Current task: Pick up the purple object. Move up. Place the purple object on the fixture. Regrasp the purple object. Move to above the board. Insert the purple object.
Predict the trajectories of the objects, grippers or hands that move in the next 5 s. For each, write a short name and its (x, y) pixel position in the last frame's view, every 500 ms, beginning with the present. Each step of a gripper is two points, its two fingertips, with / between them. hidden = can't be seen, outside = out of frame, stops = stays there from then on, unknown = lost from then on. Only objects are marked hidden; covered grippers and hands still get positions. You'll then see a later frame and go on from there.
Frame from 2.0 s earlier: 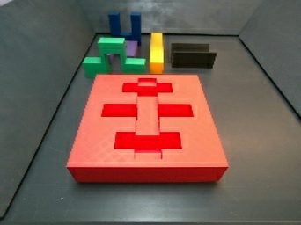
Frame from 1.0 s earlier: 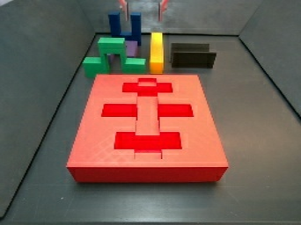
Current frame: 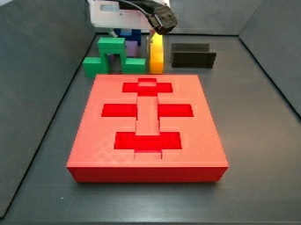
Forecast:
purple U-shaped block: (122, 52) (122, 52) (122, 52) (122, 52) (123, 51) (122, 51) (122, 51) (122, 43) (125, 34) (138, 29) (151, 25)
gripper: (146, 51)/(118, 50) (146, 57)/(119, 55) (146, 59)/(119, 57) (141, 58)/(124, 57) (139, 57)/(127, 57) (138, 58)/(126, 57) (137, 58)/(125, 58) (136, 43)/(123, 42) (145, 37)/(132, 36) (159, 27)/(145, 26) (172, 25)/(158, 25)

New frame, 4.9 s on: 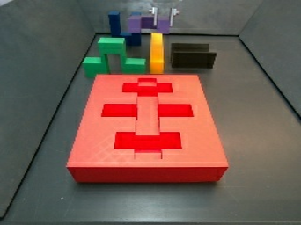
purple U-shaped block: (149, 24) (160, 27) (173, 29) (181, 32) (185, 36) (189, 40) (195, 43) (198, 44) (198, 47) stops
gripper: (170, 25)/(155, 25) (182, 26)/(167, 26) (195, 27)/(180, 27) (203, 26)/(188, 27) (207, 26)/(192, 26) (211, 33)/(196, 33) (216, 38)/(202, 38) (219, 39)/(206, 39) (226, 41)/(200, 42) (229, 38)/(199, 37) (230, 39)/(200, 37)

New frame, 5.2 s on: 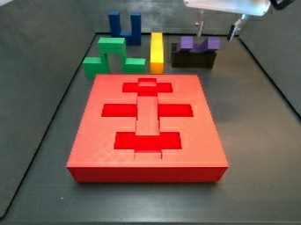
purple U-shaped block: (198, 47) (198, 47) (198, 47) (198, 47) (198, 47) (198, 47) (198, 47) (198, 46) (200, 42) (203, 32) (209, 0)
gripper: (229, 39)/(200, 36) (226, 40)/(198, 36) (228, 42)/(198, 39) (230, 40)/(199, 37) (228, 46)/(199, 43) (228, 47)/(199, 43) (219, 47)/(206, 46) (219, 46)/(206, 44) (220, 44)/(207, 42) (220, 42)/(207, 40) outside

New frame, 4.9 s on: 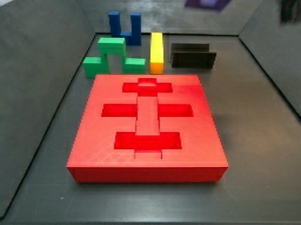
purple U-shaped block: (209, 0) hidden hidden hidden hidden (138, 23) (160, 74) (166, 105) (158, 109) (151, 114) (150, 123)
gripper: outside outside outside outside outside outside (207, 63)/(176, 64) (209, 92)/(179, 94) (199, 98)/(170, 99) (191, 103)/(163, 104) (187, 109)/(159, 110)

